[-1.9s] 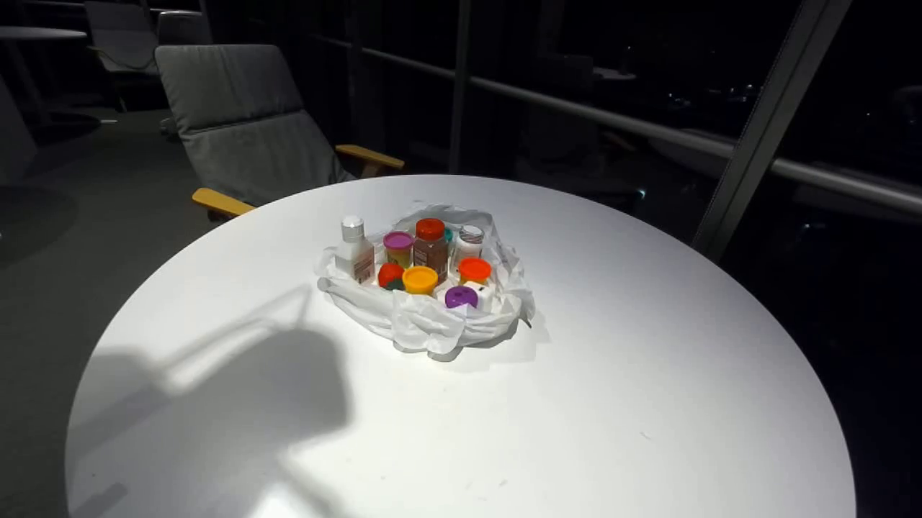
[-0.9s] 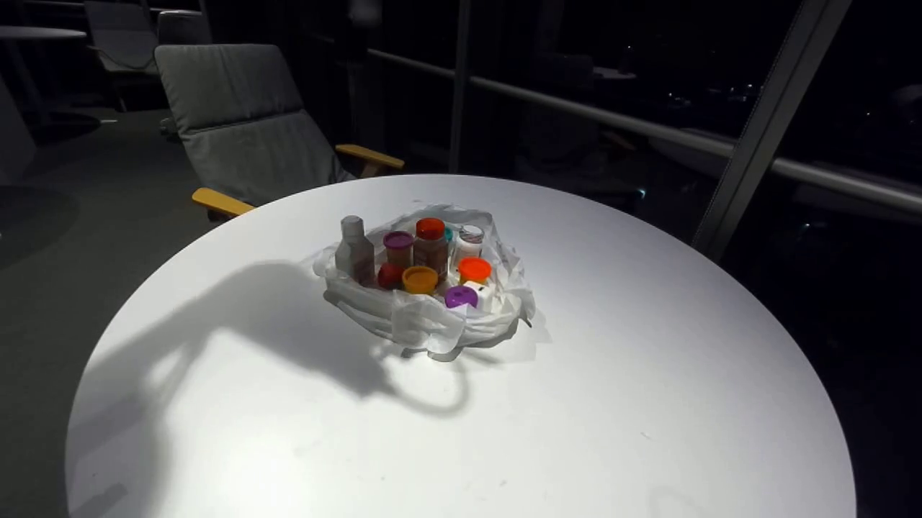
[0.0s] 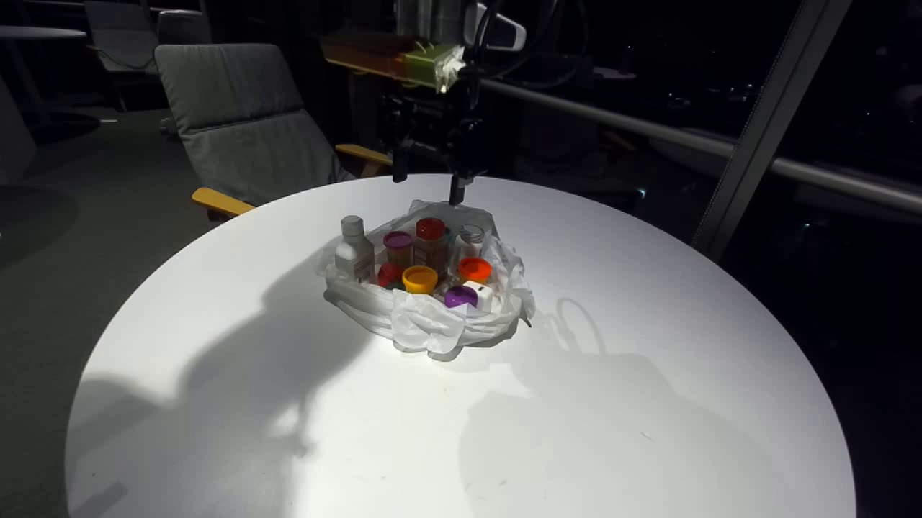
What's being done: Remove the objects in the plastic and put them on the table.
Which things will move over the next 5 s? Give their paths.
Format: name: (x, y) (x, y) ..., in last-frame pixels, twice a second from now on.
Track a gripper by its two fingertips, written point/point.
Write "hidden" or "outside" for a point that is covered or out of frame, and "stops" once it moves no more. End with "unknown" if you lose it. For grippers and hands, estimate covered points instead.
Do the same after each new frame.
spice jar with red lid: (431, 250) (431, 250) (431, 250) (431, 246) (437, 204) (455, 234) (467, 324) (461, 377) (454, 384) stops
gripper: (457, 203)/(404, 183) (445, 231)/(398, 213) (447, 247)/(407, 231) (441, 245)/(417, 235) (451, 190)/(425, 180) (468, 199)/(438, 183) (487, 336)/(456, 306) (465, 385)/(443, 351) (475, 383)/(444, 332) (470, 231)/(414, 203) (385, 182)/(330, 165)

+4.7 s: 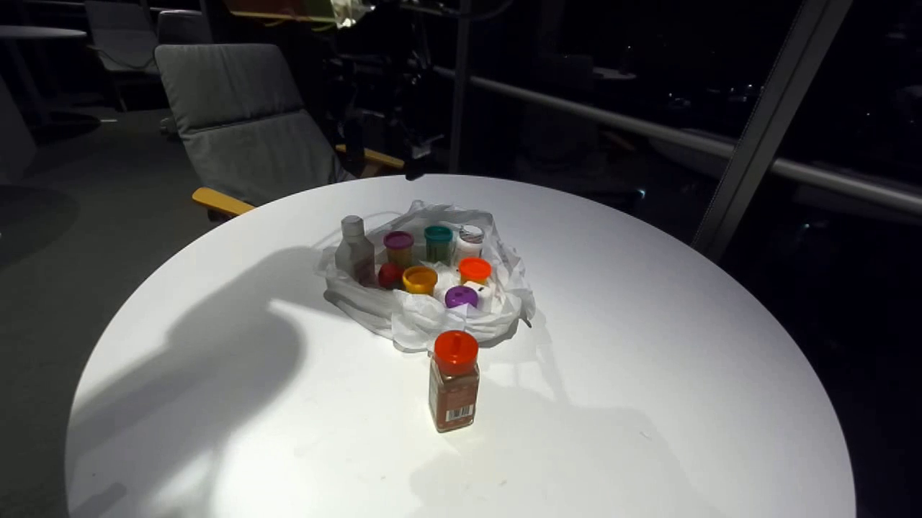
white rectangular bottle: (354, 255) (354, 255) (354, 255) (355, 255) (358, 254) (367, 248) (375, 241) (359, 242) (327, 248) (335, 281) (370, 331)
gripper: (415, 177)/(360, 160) (375, 208)/(319, 191) (378, 233)/(322, 217) (377, 242)/(328, 227) (366, 247)/(345, 241) (379, 245)/(339, 236) (383, 237)/(362, 234) (373, 191)/(352, 188) (321, 205)/(298, 200) (353, 274)/(332, 262) (378, 333)/(361, 317)

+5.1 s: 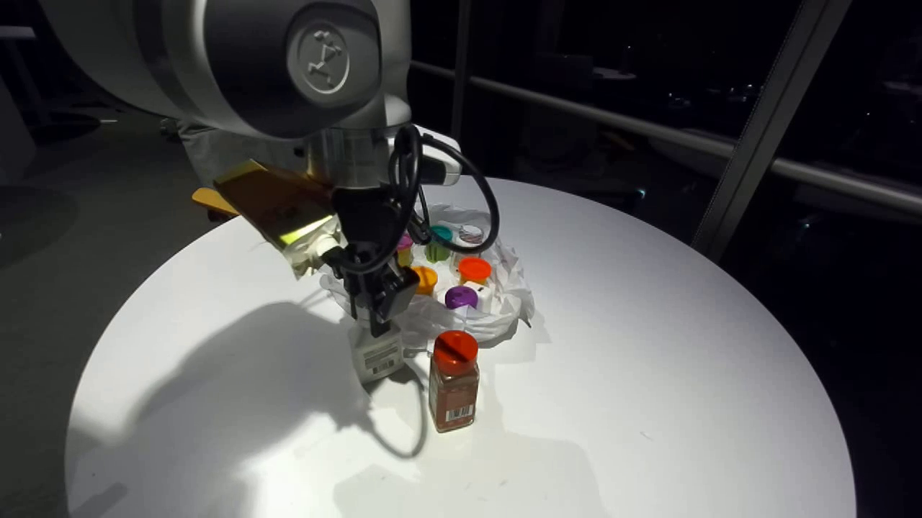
gripper: (380, 331)/(363, 316) (415, 243)/(373, 215) (450, 176)/(403, 149) (471, 216)/(433, 190) (503, 238)/(466, 213) (492, 223)/(458, 197) (487, 237)/(452, 211) (477, 248)/(452, 228) (462, 245)/(456, 241) (463, 233)/(457, 228) (461, 241)/(435, 223)

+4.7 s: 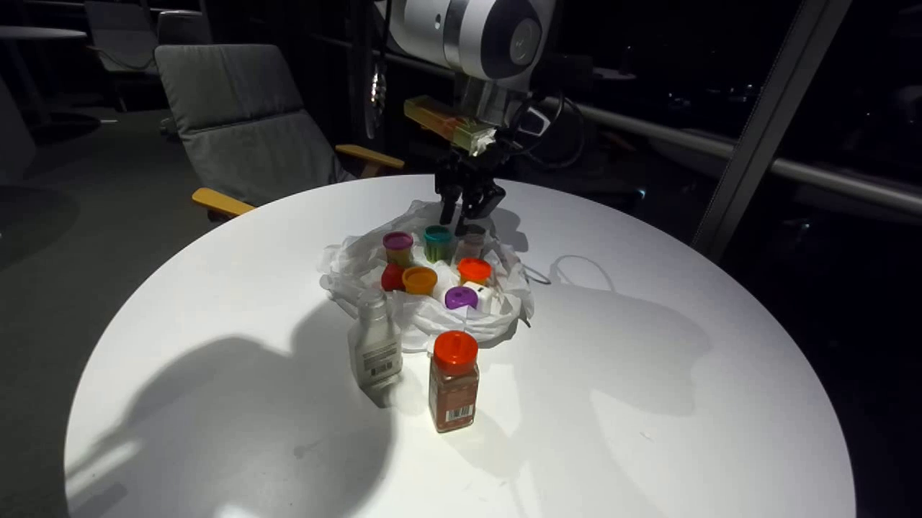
round white pill bottle: (468, 249) (468, 249) (468, 249) (467, 250) (465, 245) (470, 210) (487, 170) (520, 244) (540, 305) (522, 334) (507, 358)
gripper: (462, 236)/(448, 226) (469, 241)/(436, 219) (484, 240)/(451, 217) (479, 243)/(454, 226) (468, 247)/(453, 236) (476, 206)/(461, 197) (490, 152)/(473, 144) (544, 211)/(525, 198) (537, 313)/(521, 291) (521, 335)/(507, 311) (539, 350)/(513, 310)

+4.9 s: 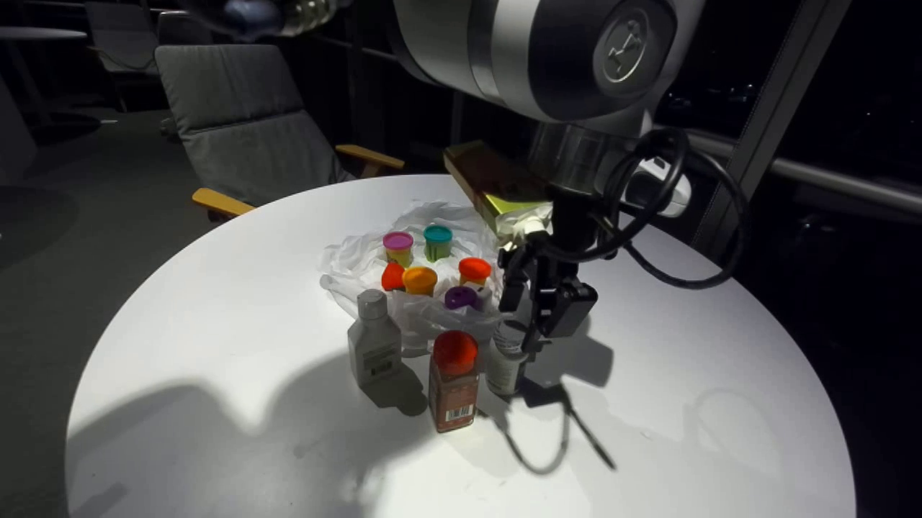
yellow tub with red-orange lid: (474, 276) (474, 276) (474, 276) (474, 276) (474, 276) (474, 276) (474, 276) (474, 276) (468, 270) (453, 236) (372, 235)
gripper: (532, 351)/(509, 315) (579, 262)/(534, 217) (522, 179)/(478, 146) (524, 187)/(480, 153) (500, 233)/(464, 203) (473, 257)/(441, 233) (488, 269)/(458, 250) (493, 280)/(464, 262) (482, 284)/(465, 273) (470, 236)/(455, 227) (382, 219)/(367, 214)

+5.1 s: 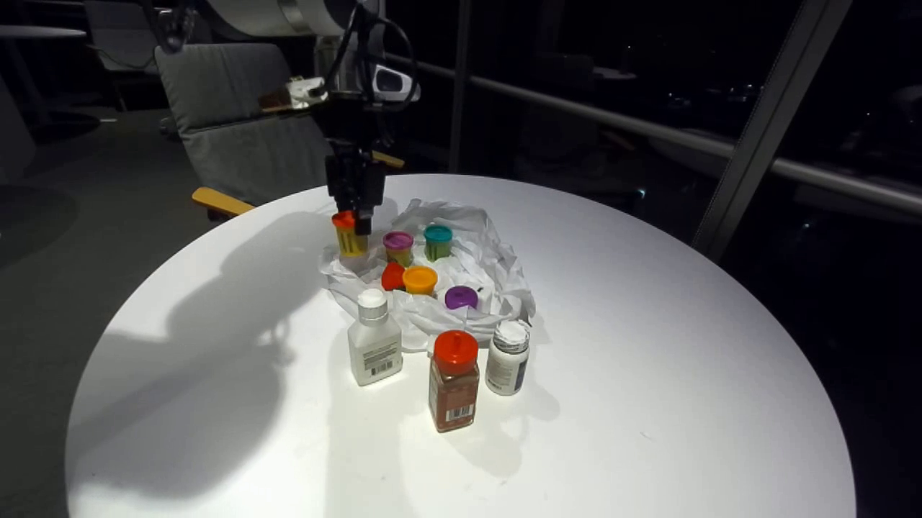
yellow tub with red-orange lid: (350, 235) (332, 257) (322, 264) (322, 251) (312, 280) (303, 307) stops
gripper: (366, 235)/(351, 229) (344, 279)/(324, 273) (345, 258)/(324, 252) (337, 251)/(317, 244) (318, 283)/(298, 274) (326, 309)/(300, 298) (403, 241)/(360, 237) (413, 238)/(369, 234) (418, 238)/(373, 238) (421, 226)/(374, 231) (422, 240)/(373, 241)

